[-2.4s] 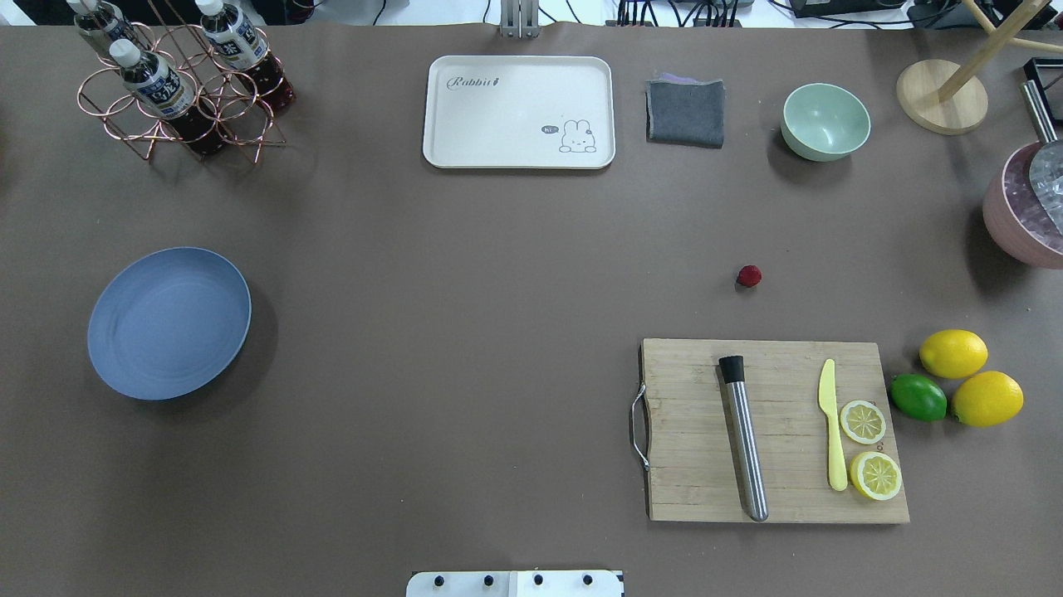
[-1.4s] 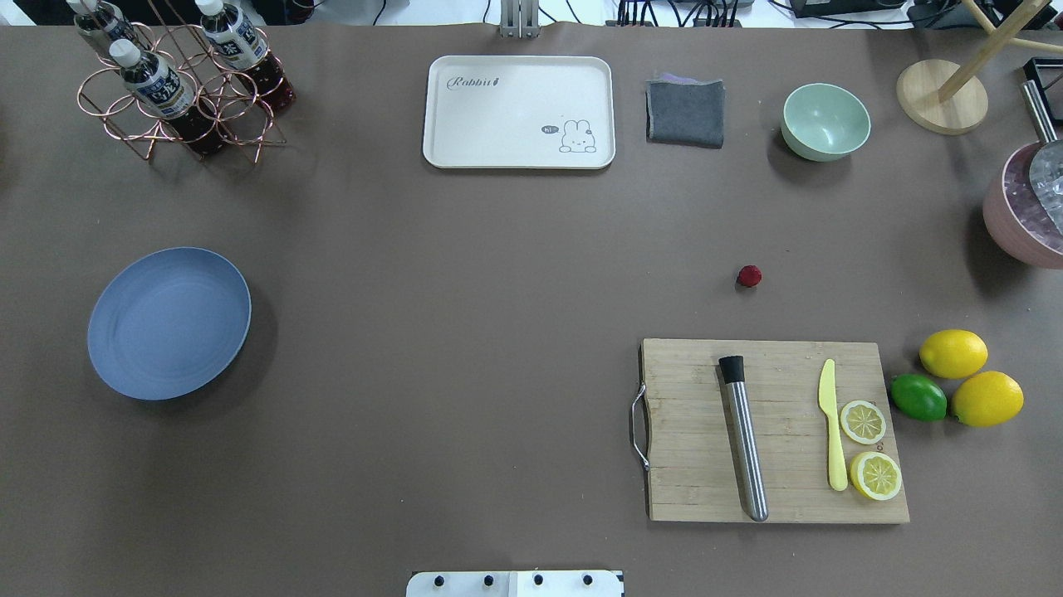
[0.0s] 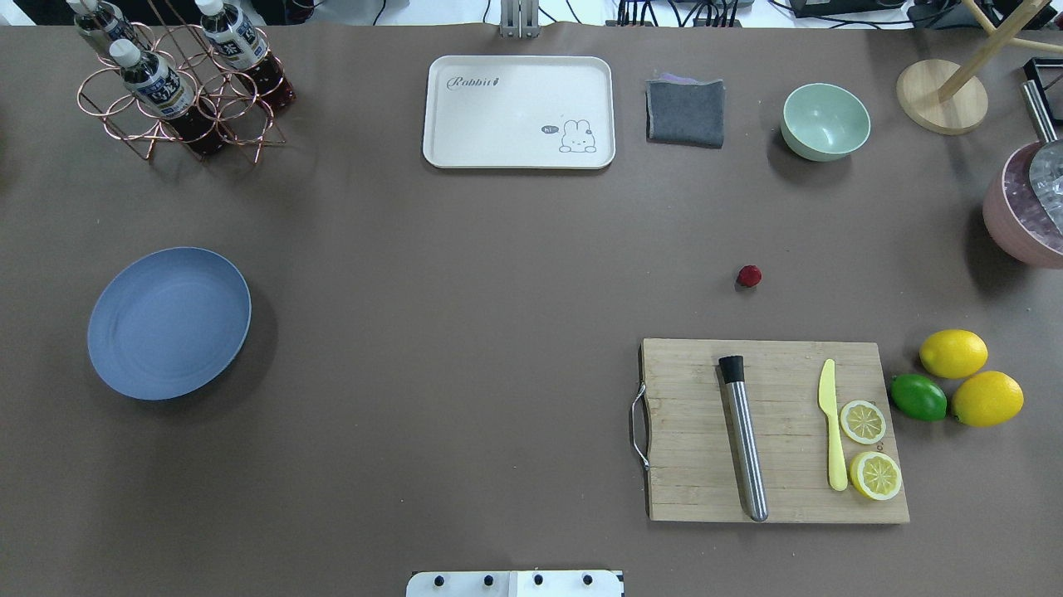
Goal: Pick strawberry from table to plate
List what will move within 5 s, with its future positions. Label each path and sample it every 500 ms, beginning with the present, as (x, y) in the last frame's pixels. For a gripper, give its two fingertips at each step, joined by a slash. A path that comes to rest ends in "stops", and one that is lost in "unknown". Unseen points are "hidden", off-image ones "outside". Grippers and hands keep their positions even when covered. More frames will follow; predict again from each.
blue plate: (169, 323) (169, 323) (169, 323) (169, 323) (169, 323) (170, 323) (179, 322) (212, 308) (247, 292) (355, 265) (463, 299)
robot's left gripper: outside outside outside (45, 283)/(92, 284) (87, 308)/(132, 308) (95, 311)/(131, 311) (114, 312)/(118, 312) (127, 316)/(129, 316) (178, 293)/(179, 293) (279, 269)/(280, 268) (388, 300)/(390, 299)
robot's right gripper: outside outside outside (1061, 177)/outside (1041, 184)/outside (1019, 181)/outside (1011, 182)/outside (1008, 181)/outside (959, 179)/(1029, 188) (890, 183)/(960, 193) (813, 198)/(876, 212)

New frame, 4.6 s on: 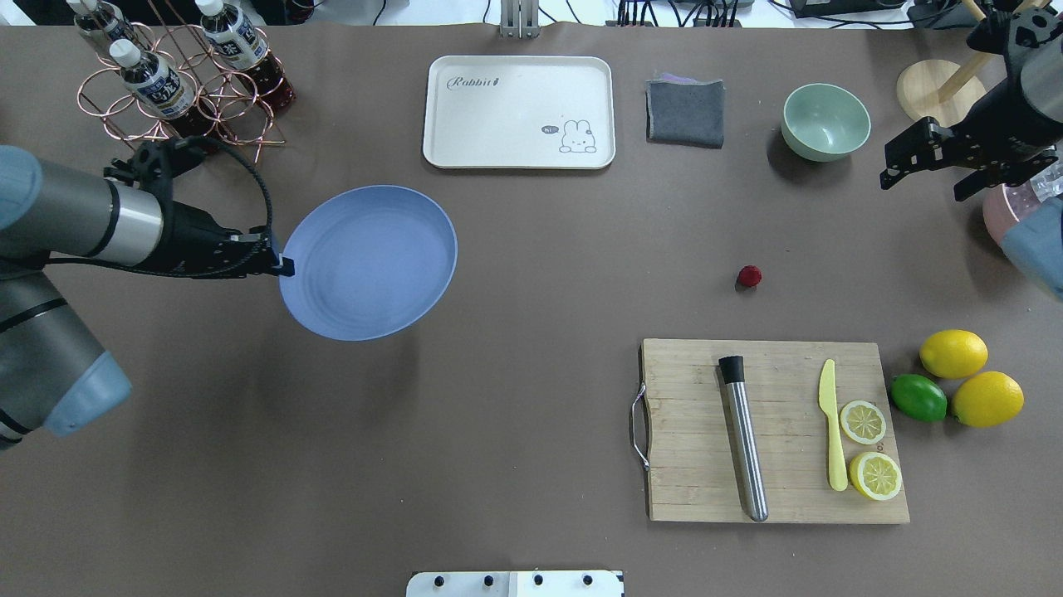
blue plate: (369, 262) (476, 304) (522, 343) stops
red strawberry: (749, 277) (749, 277) (749, 277) (749, 277) (749, 277) (749, 277) (749, 277) (750, 273) (738, 254) (688, 246) (611, 273)
robot's left gripper: (294, 270)/(295, 269) (398, 307)/(400, 307) (442, 350)/(444, 349) (445, 344)/(449, 343) (407, 315)/(449, 301) (393, 305)/(448, 289) (391, 301)/(446, 285) (389, 297)/(444, 280) (377, 273)/(432, 258) (304, 218)/(363, 226) (209, 184)/(267, 191)
robot's right gripper: (881, 184)/(950, 194) (807, 202)/(868, 216) (775, 228)/(835, 243) (759, 245)/(819, 260) (744, 265)/(804, 279) (727, 273)/(786, 285) (721, 269)/(778, 281) (734, 275)/(765, 281) (730, 251)/(750, 255) (676, 236)/(697, 241) (595, 273)/(617, 276)

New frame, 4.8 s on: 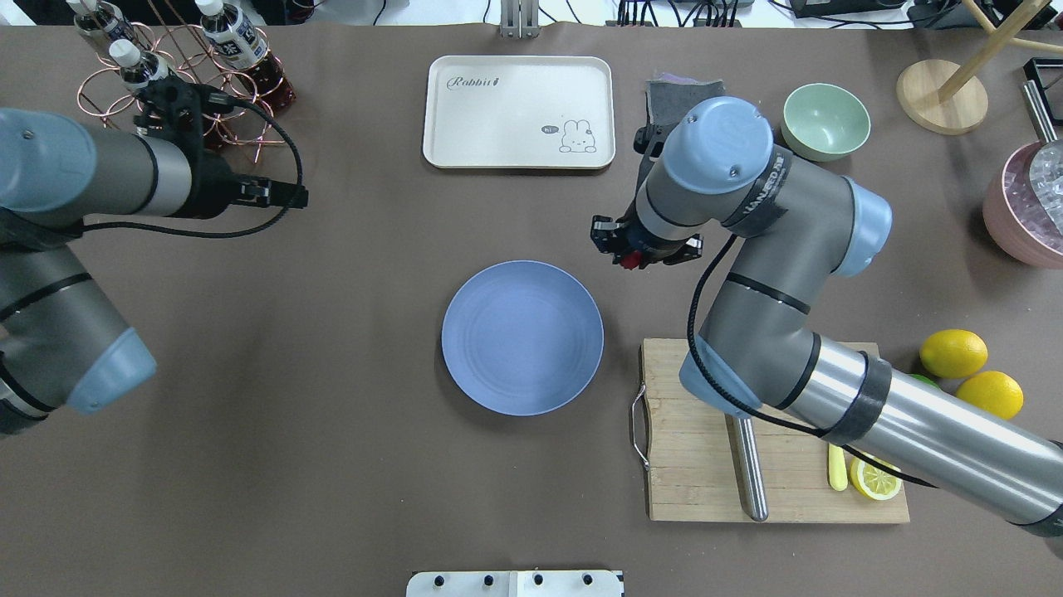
red strawberry: (631, 259) (568, 302) hidden hidden hidden (523, 335) stops
robot's left gripper: (246, 191)/(305, 199) (111, 173)/(167, 182) (34, 153)/(89, 167) outside/(48, 158) outside/(44, 158) outside/(38, 159) outside outside outside stops
robot's right gripper: (619, 258)/(641, 262) (556, 304)/(579, 306) (529, 324)/(551, 325) (512, 335)/(534, 336) (501, 332)/(541, 334) (560, 288)/(627, 297) (772, 240)/(844, 235) (1033, 210)/outside outside outside outside

